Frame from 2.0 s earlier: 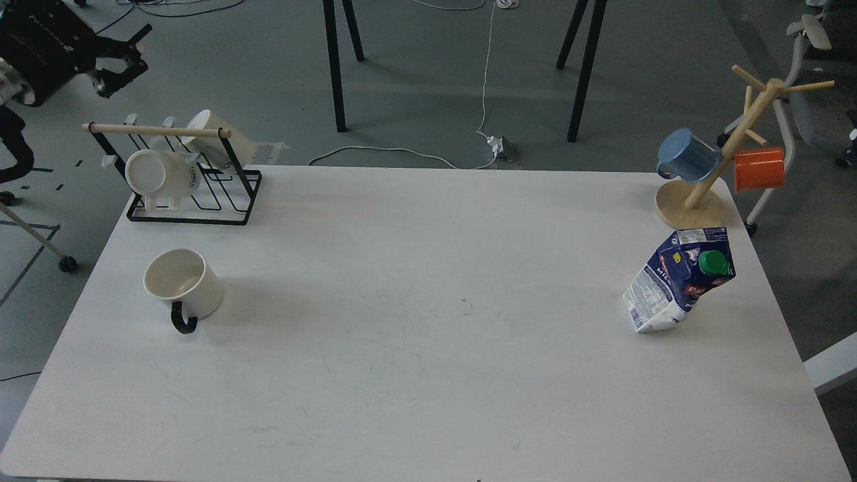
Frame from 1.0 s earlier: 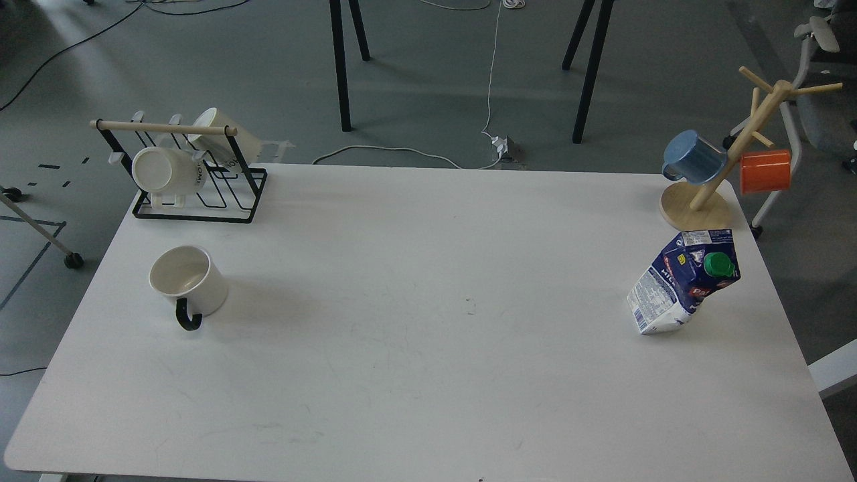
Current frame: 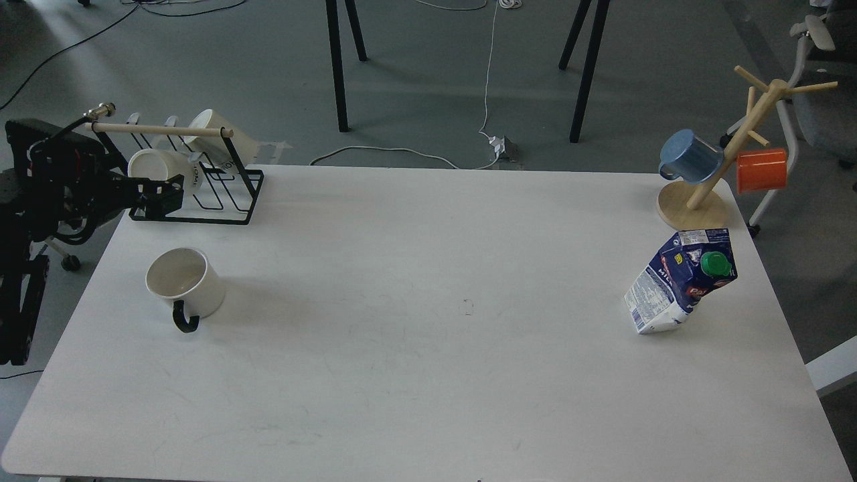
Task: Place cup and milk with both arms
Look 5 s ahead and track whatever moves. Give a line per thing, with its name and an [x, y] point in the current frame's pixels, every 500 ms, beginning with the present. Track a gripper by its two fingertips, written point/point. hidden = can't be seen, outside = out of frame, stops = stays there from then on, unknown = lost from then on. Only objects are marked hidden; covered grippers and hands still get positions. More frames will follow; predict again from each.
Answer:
white mug with black handle: [185, 285] [185, 285] [182, 280] [178, 275] [176, 272] [182, 269] [191, 261] [291, 179] [396, 245] [404, 257] [412, 235]
robot's left gripper: [153, 192]/[92, 170] [158, 242]/[100, 221] [169, 263]/[114, 243] [169, 278]/[116, 260] [165, 266]/[127, 254] [155, 262]/[155, 262] [153, 255]/[153, 255] [238, 158]/[238, 158] [379, 202]/[379, 201] [390, 211]/[389, 210] [391, 213]/[390, 211]

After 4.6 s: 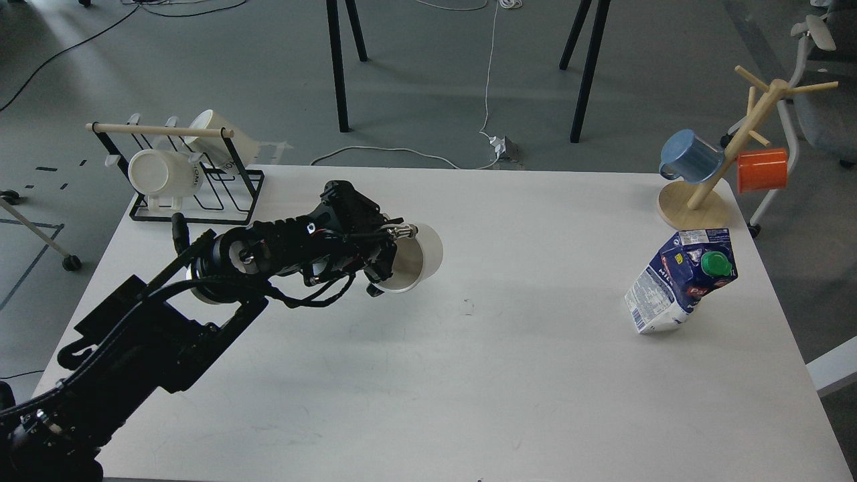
white mug with black handle: [404, 257] [415, 225] [416, 182] [303, 5] hidden hidden [423, 25] [421, 15] [415, 7] [392, 75] [387, 157]
robot's left gripper: [389, 211]/[389, 210] [388, 227]/[388, 225] [388, 138]/[387, 136] outside outside outside [397, 6]/[394, 7] [374, 6]/[372, 8] outside [349, 26]/[345, 25] [366, 155]/[363, 153]

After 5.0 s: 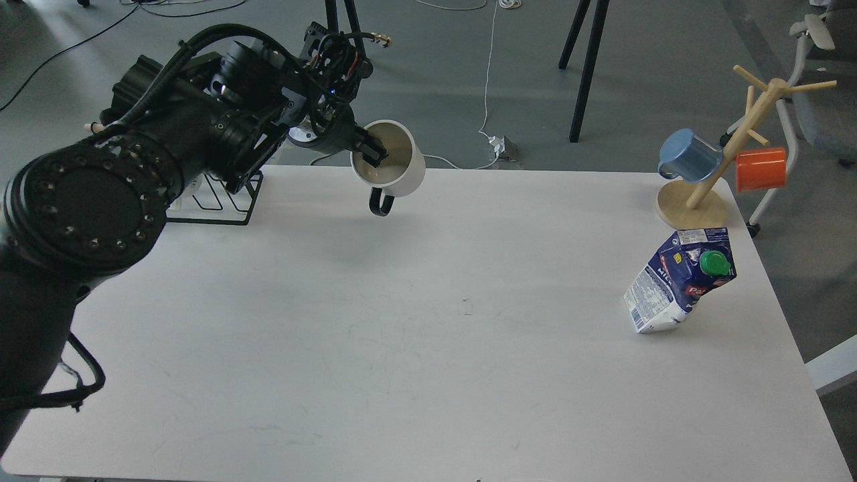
white mug with black handle: [388, 161] [411, 232] [434, 303] [445, 345] [446, 351] [447, 357] stops
robot's left gripper: [368, 159]/[365, 157] [405, 271]/[404, 269] [429, 315]/[427, 312] [427, 325]/[424, 322] [428, 328]/[423, 321] [443, 338]/[420, 309] [501, 200]/[462, 196] outside outside/[19, 48] [5, 41]/[74, 92] [30, 61]/[95, 109]
robot's right gripper: outside outside outside outside outside outside outside outside outside [812, 370]/[746, 388] [730, 333]/[671, 353]

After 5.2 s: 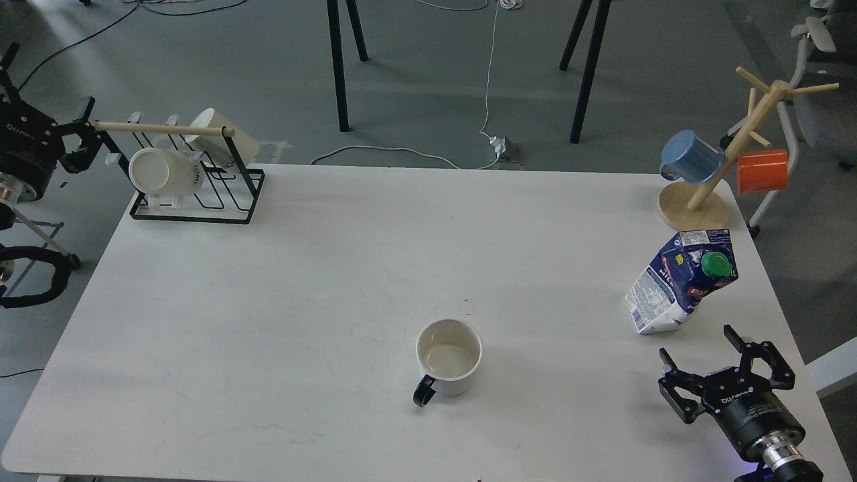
blue milk carton with green cap: [679, 280] [679, 280] [679, 280] [679, 280] [679, 280] [681, 281] [682, 282] [640, 271] [581, 303] [531, 341] [519, 348]
robot's left gripper: [33, 68]/[97, 115] [46, 87]/[107, 133] [49, 103]/[108, 147] [51, 118]/[107, 162] [54, 135]/[109, 177] [54, 143]/[108, 183] [55, 148]/[108, 189] [58, 153]/[110, 193] [76, 170]/[125, 208] [70, 170]/[119, 209] [61, 174]/[111, 212]
robot's right gripper: [726, 333]/[667, 353] [712, 311]/[653, 329] [727, 305]/[666, 321] [710, 299]/[651, 313] [702, 293]/[648, 304] [697, 298]/[661, 305] [694, 302]/[671, 306] [661, 289]/[639, 295] [588, 324]/[567, 334] [535, 355]/[515, 368] [533, 359]/[509, 375]

